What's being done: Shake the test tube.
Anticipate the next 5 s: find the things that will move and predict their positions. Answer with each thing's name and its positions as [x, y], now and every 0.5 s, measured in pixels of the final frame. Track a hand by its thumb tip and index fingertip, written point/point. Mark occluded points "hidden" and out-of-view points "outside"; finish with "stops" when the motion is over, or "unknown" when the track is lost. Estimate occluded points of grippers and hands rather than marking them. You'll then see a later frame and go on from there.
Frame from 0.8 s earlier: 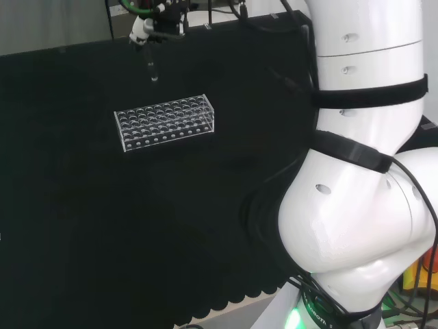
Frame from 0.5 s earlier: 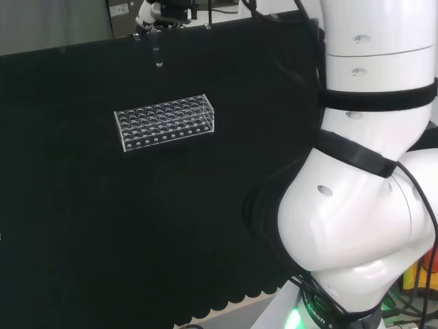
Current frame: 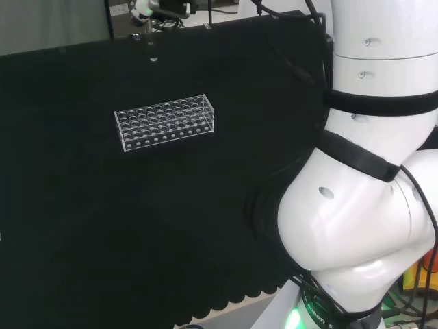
clear test tube: [150, 40] [164, 41] [178, 43] [202, 40] [213, 39] [174, 46] [129, 52] [136, 54] [190, 45] [214, 38] [182, 42]
robot hand: [138, 23]/[150, 22] [152, 24]/[164, 23] [166, 25]/[178, 24] [191, 24]/[203, 21] [201, 23]/[213, 20] [162, 29]/[174, 27] [118, 35]/[129, 33] [124, 36]/[136, 34] [178, 29]/[190, 26] [202, 23]/[213, 19] [170, 26]/[182, 23]

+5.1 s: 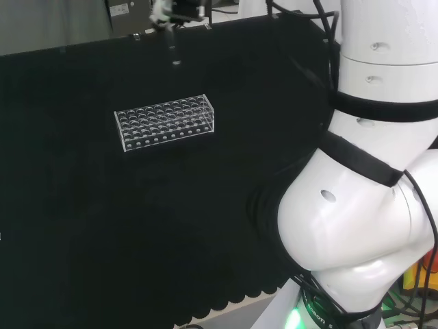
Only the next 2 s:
clear test tube: [172, 44] [117, 54] [120, 53] [163, 44] [206, 36]
robot hand: [160, 28]/[172, 25] [105, 37]/[116, 34] [108, 37]/[120, 34] [151, 29]/[163, 26] [195, 20]/[206, 17]

